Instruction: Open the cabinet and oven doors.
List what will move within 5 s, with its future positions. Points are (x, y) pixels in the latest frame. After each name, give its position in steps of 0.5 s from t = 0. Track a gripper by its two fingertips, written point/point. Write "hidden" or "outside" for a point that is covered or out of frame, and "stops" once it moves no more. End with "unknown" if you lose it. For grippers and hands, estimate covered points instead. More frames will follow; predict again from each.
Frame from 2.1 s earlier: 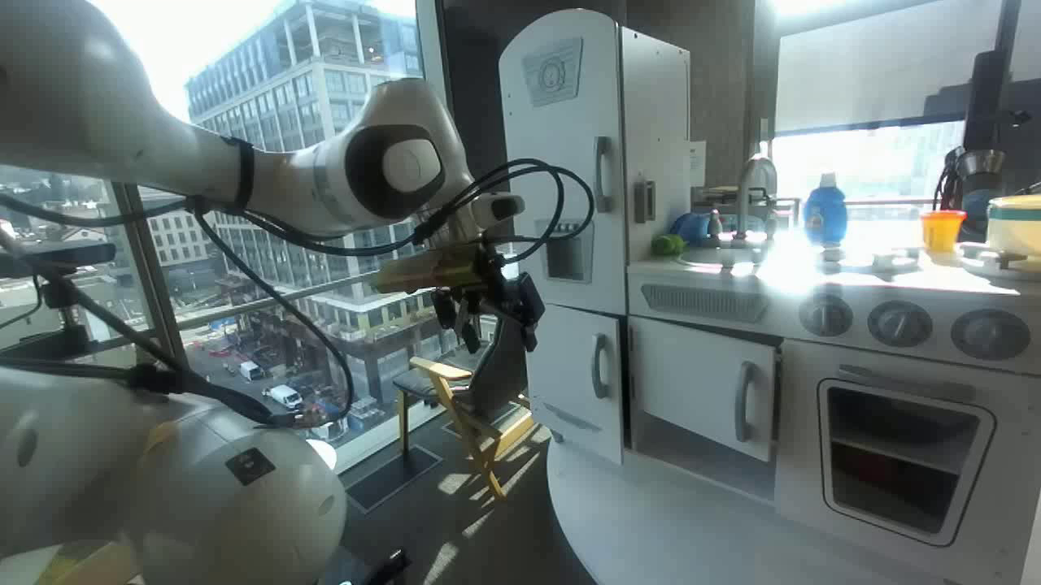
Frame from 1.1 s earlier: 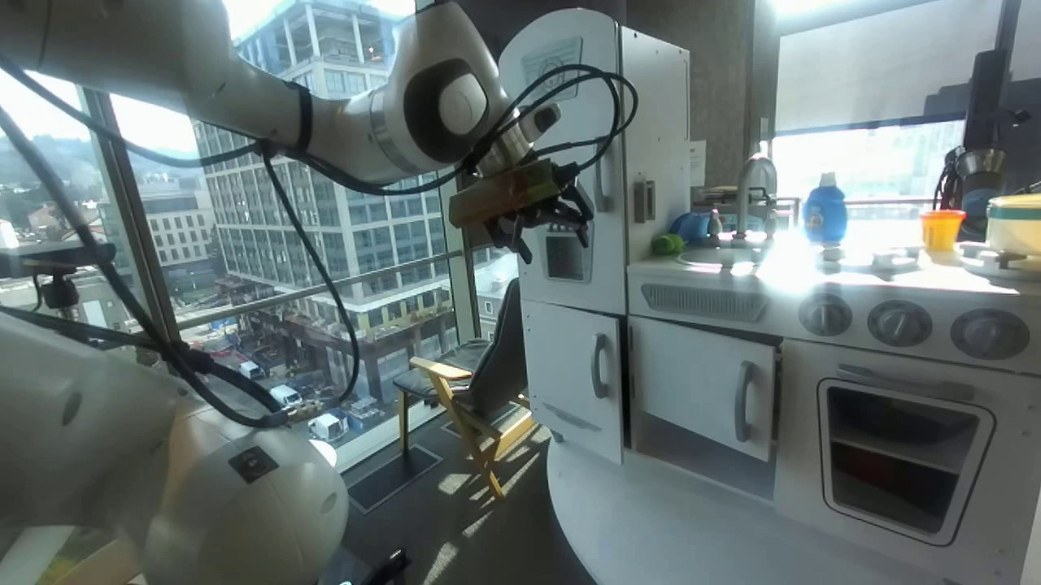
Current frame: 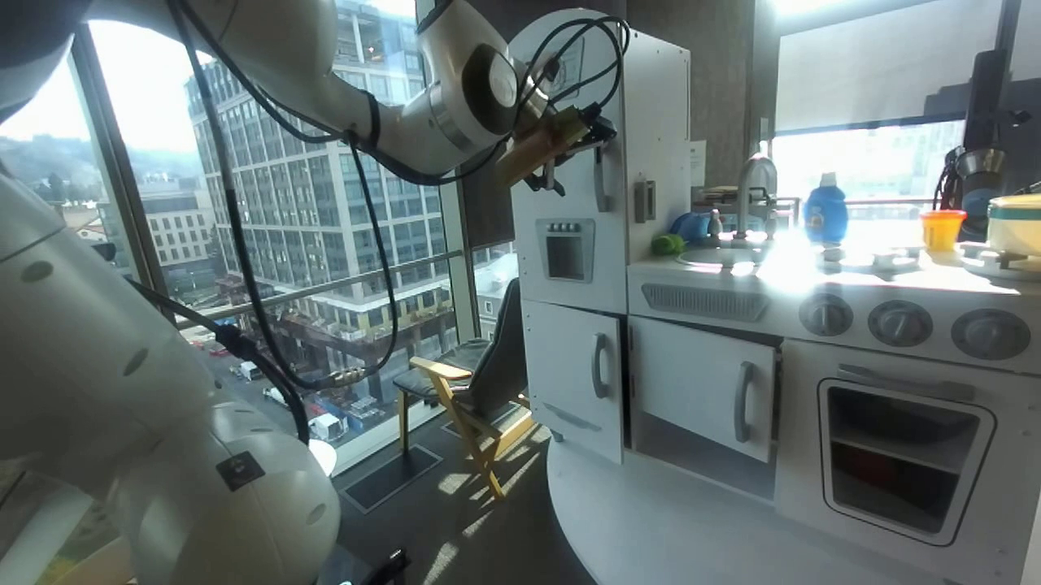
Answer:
tall arched white fridge door: (564, 164) (564, 164) (563, 164) (560, 164) (546, 165) (533, 166) (515, 168) (494, 170) (464, 175) (452, 179) (455, 177)
gripper: (605, 165)/(564, 193) (606, 166)/(567, 194) (607, 175)/(589, 187) (592, 180)/(580, 188) (579, 181)/(543, 207) (647, 136)/(592, 174) (661, 145)/(613, 162) (583, 160)/(538, 174) (510, 175)/(463, 190) (524, 233)/(478, 248) (557, 303)/(509, 317)

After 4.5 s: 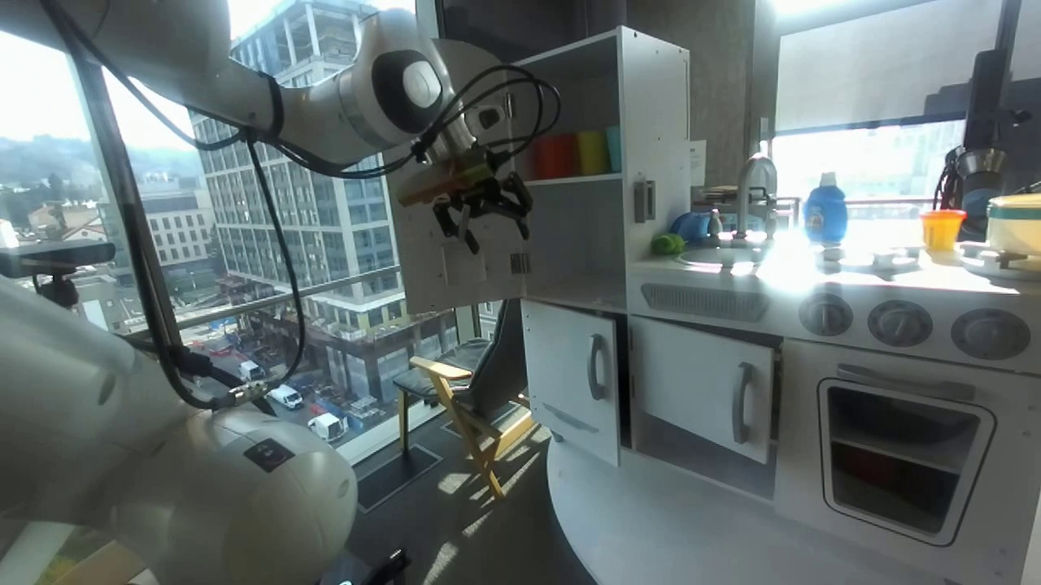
small white freezer door: (571, 382) (571, 382) (571, 382) (571, 382) (571, 382) (571, 382) (569, 383) (558, 387) (534, 392) (506, 390) (483, 385)
gripper: (527, 238)/(480, 253) (559, 307)/(511, 321) (568, 314)/(521, 326) (573, 331)/(526, 342) (613, 318)/(568, 333) (616, 323)/(571, 340) (615, 325)/(572, 344) (594, 341)/(551, 361) (556, 340)/(513, 364) (497, 343)/(450, 364) (510, 338)/(460, 355)

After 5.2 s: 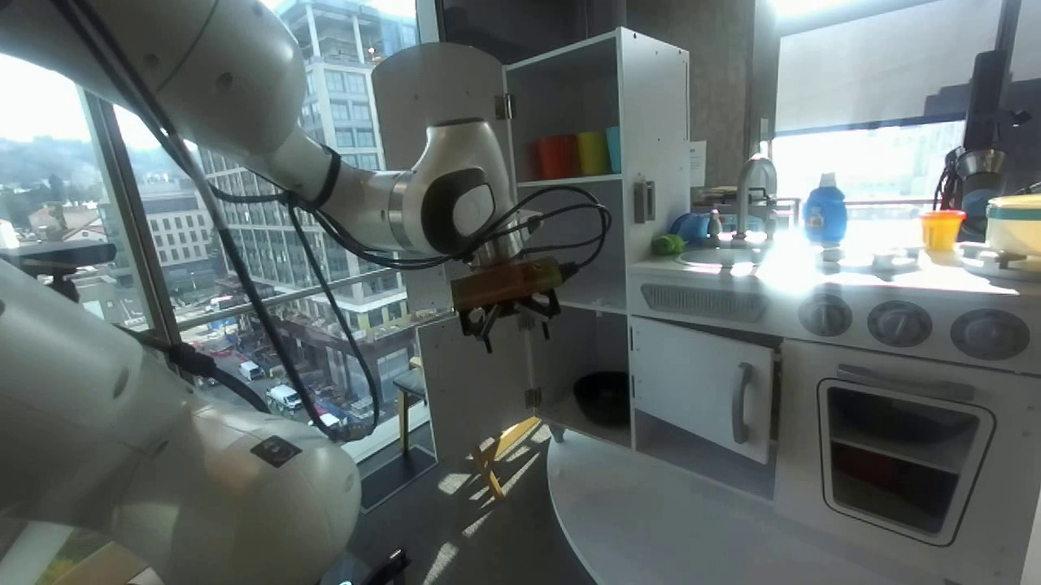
gripper: (545, 337)/(493, 351) (645, 346)/(589, 349) (713, 356)/(654, 348) (767, 388)/(703, 373) (774, 412)/(708, 394) (734, 401)/(673, 385) (749, 398)/(688, 384) (759, 401)/(697, 388) (744, 406)/(682, 390) (729, 411)/(665, 394) (789, 366)/(718, 368)

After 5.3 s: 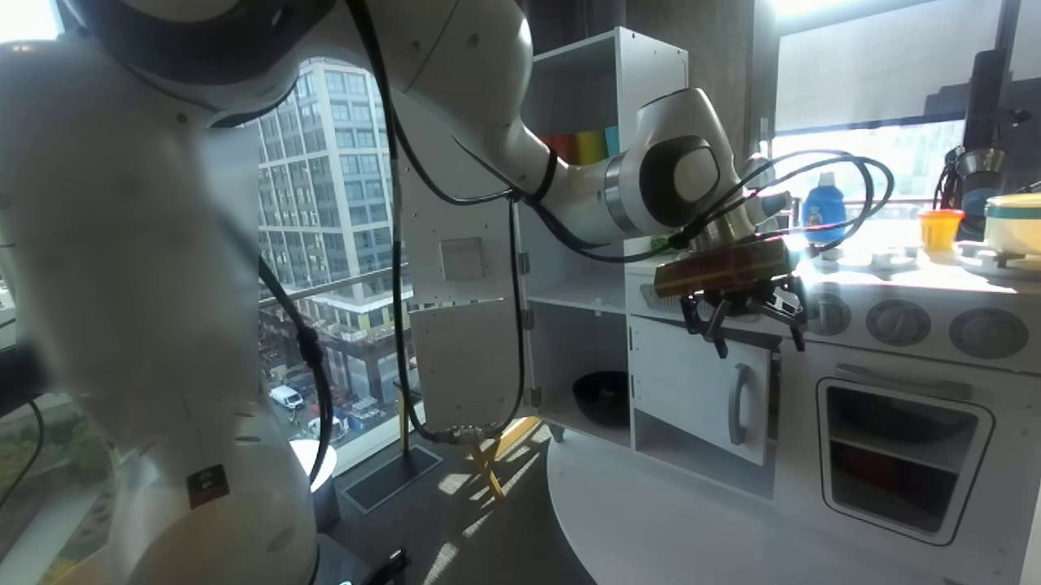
wide white cabinet door with grey handle: (699, 388) (699, 388) (699, 388) (699, 388) (692, 393) (672, 399) (623, 403) (582, 386) (569, 372) stops
gripper: (800, 347)/(728, 356) (792, 344)/(724, 359) (785, 347)/(723, 365) (778, 356)/(717, 373) (751, 368)/(690, 384) (712, 380)/(649, 393) (635, 390)/(575, 403) (564, 389)/(507, 397) (576, 370)/(516, 366) (651, 345)/(594, 332) (719, 364)/(661, 342)

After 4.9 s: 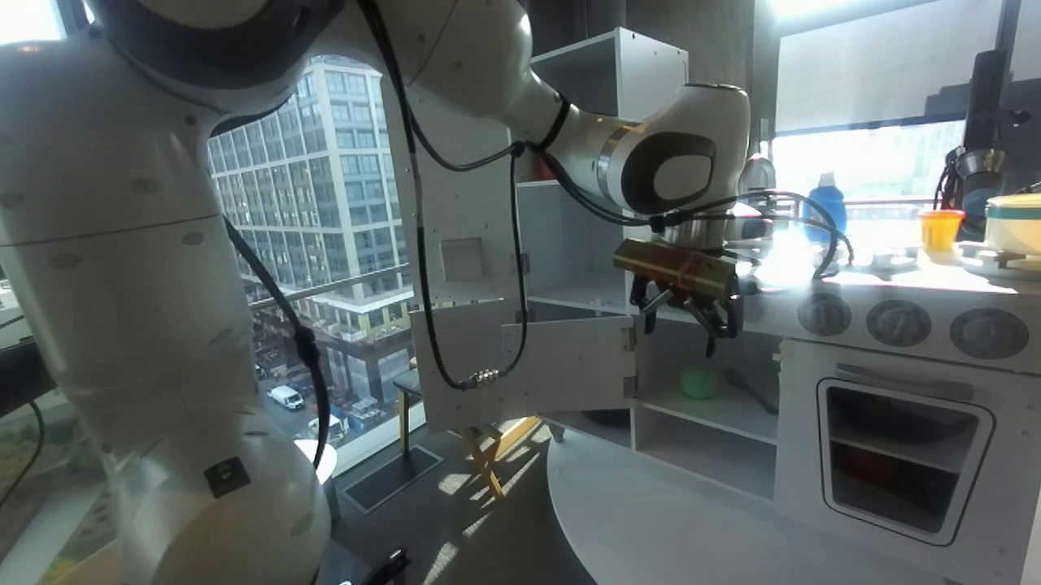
gripper: (709, 355)/(651, 335) (790, 459)/(725, 413) (802, 415)/(761, 370) (817, 401)/(804, 360) (822, 398)/(840, 361) (817, 403)/(849, 367) (813, 406)/(849, 371) (812, 410)/(855, 370) (839, 428)/(885, 380) (867, 443)/(912, 391) (881, 454)/(925, 398)

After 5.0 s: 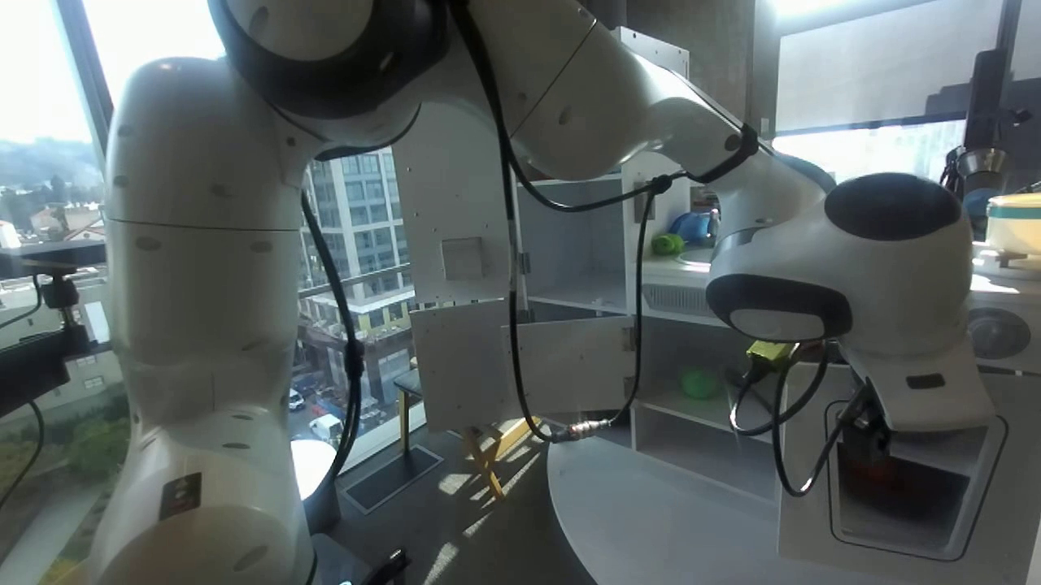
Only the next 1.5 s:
gripper: (881, 454)/(925, 398) (929, 472)/(978, 408) (1006, 434)/outside outside/(1039, 429)

